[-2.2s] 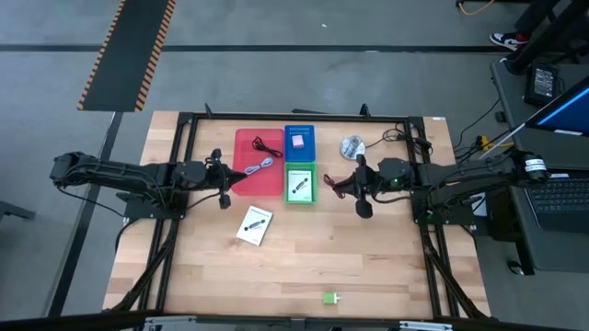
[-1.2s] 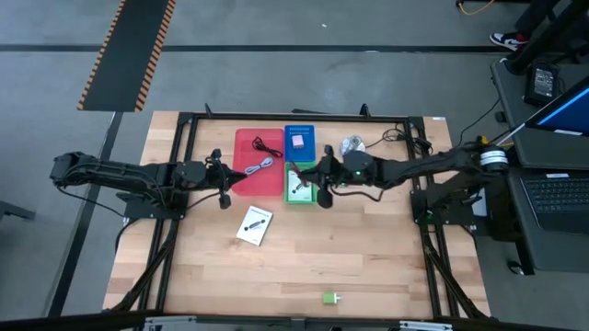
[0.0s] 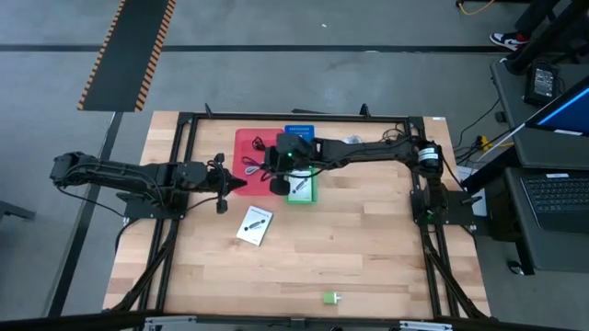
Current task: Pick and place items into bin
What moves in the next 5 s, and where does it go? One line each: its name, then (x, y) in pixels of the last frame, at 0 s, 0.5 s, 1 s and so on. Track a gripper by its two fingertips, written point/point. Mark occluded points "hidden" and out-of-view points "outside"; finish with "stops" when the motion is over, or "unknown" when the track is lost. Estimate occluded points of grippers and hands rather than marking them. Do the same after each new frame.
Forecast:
red coiled cable: (260, 166) (259, 172) (260, 174) (260, 182) stops
robot's left gripper: (247, 183)/(247, 184) (248, 182)/(248, 183) (248, 182)/(248, 183) (248, 182)/(248, 183) (248, 182)/(248, 183) (247, 190)/(247, 190) (246, 205)/(246, 205) (244, 219)/(244, 219) (250, 211)/(250, 211) stops
robot's right gripper: (262, 167)/(262, 167) (261, 172)/(261, 172) (262, 171)/(262, 170) (263, 173)/(264, 170) (258, 179)/(258, 179) (256, 207)/(256, 207) (255, 210)/(255, 210) (261, 214)/(261, 214) stops

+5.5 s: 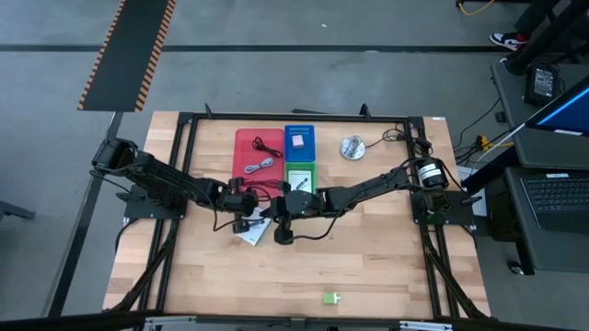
robot's right gripper: (260, 215)/(260, 215) (260, 215)/(260, 215) (263, 221)/(263, 221) (271, 234)/(271, 234) (272, 239)/(272, 231) (266, 237)/(264, 228) (270, 233)/(268, 224) (267, 231)/(264, 224) (264, 229)/(262, 221) (262, 226)/(262, 225) (262, 230)/(262, 230)

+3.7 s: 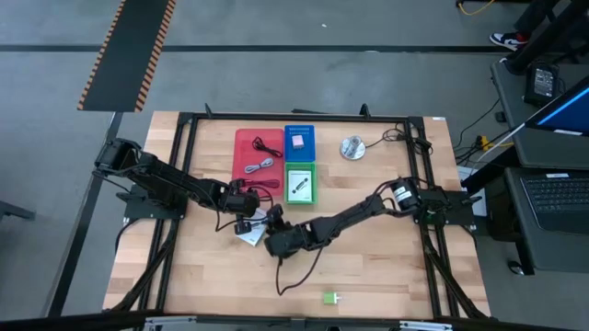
white product box: (254, 227) (252, 228) (251, 228) (249, 229) (257, 233) (277, 219) (289, 204) (294, 199) (298, 193) (301, 187) (298, 181)
robot's right gripper: (266, 229)/(263, 222) (264, 228)/(261, 222) (262, 226)/(261, 225) (262, 232)/(262, 232) (268, 233)/(268, 233) (289, 220)/(289, 220) (299, 208)/(299, 208) (309, 194)/(309, 194) (310, 190)/(310, 190) (308, 190)/(308, 190) (302, 187)/(302, 187)

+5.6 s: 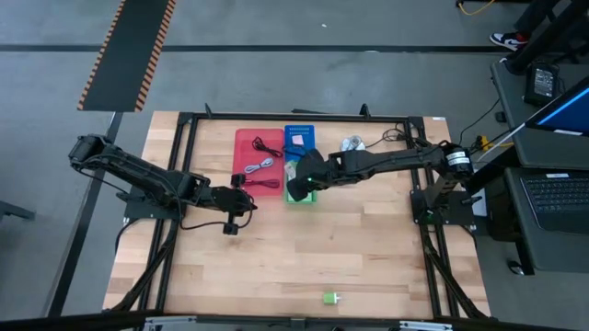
robot's left gripper: (257, 208)/(257, 208) (257, 208)/(257, 208) (257, 208)/(257, 208) (257, 208)/(257, 208) (256, 208)/(256, 208) (256, 208)/(256, 208) (256, 208)/(256, 208) (256, 208)/(256, 208) (259, 208)/(259, 208) (270, 214)/(270, 215) (277, 229)/(277, 229)
robot's right gripper: (303, 182)/(303, 182) (300, 185)/(300, 185) (301, 185)/(301, 185) (299, 182)/(299, 182) (297, 182)/(299, 182) (299, 182)/(303, 181) (304, 181)/(308, 178) (306, 184)/(308, 182) (315, 203)/(316, 203) (325, 235)/(325, 235) (340, 263)/(340, 263)

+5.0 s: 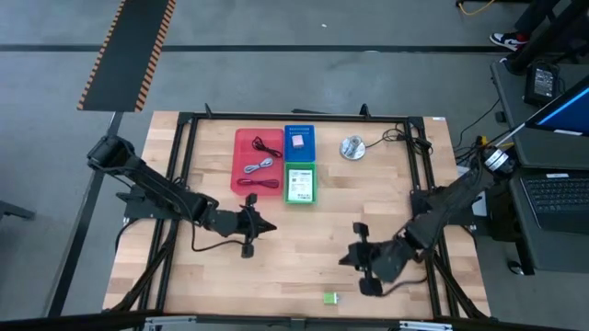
green charger plug: (330, 298) (330, 298) (330, 298) (330, 298) hidden hidden hidden hidden hidden (319, 254) (315, 224)
robot's left gripper: (277, 229)/(277, 229) (277, 228)/(277, 228) (276, 228)/(276, 228) (276, 228)/(276, 228) (276, 228)/(276, 228) (276, 228)/(276, 228) (276, 228)/(276, 228) (275, 228)/(275, 228) (274, 231)/(274, 231) (272, 227)/(272, 227) (272, 214)/(272, 214)
robot's right gripper: (340, 263)/(340, 263) (343, 293)/(343, 293) (341, 300)/(341, 300) (342, 304)/(340, 295) (337, 315)/(334, 298) (331, 306)/(330, 290) (333, 308)/(332, 292) (331, 300)/(331, 293) (330, 286)/(329, 278) (320, 260)/(319, 252) (317, 229)/(317, 221)

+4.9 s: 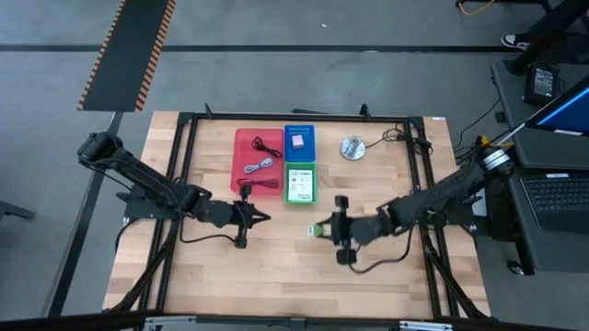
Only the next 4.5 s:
green charger plug: (316, 231) (312, 196) (309, 168) (308, 146) (299, 141) (300, 148) (301, 151) stops
robot's left gripper: (270, 218)/(270, 218) (276, 190)/(276, 190) (276, 180)/(276, 180) (275, 178)/(275, 178) (274, 172)/(274, 172) (273, 173)/(273, 173) (273, 173)/(273, 173) (272, 174)/(272, 174) (271, 174)/(271, 174) (260, 160)/(260, 160)
robot's right gripper: (317, 237)/(317, 229) (313, 201)/(314, 194) (311, 173)/(312, 167) (309, 151)/(311, 145) (302, 146)/(303, 140) (302, 152)/(302, 146) (302, 155)/(303, 148) (302, 156)/(303, 148) (302, 154)/(302, 147) (304, 142)/(304, 141)

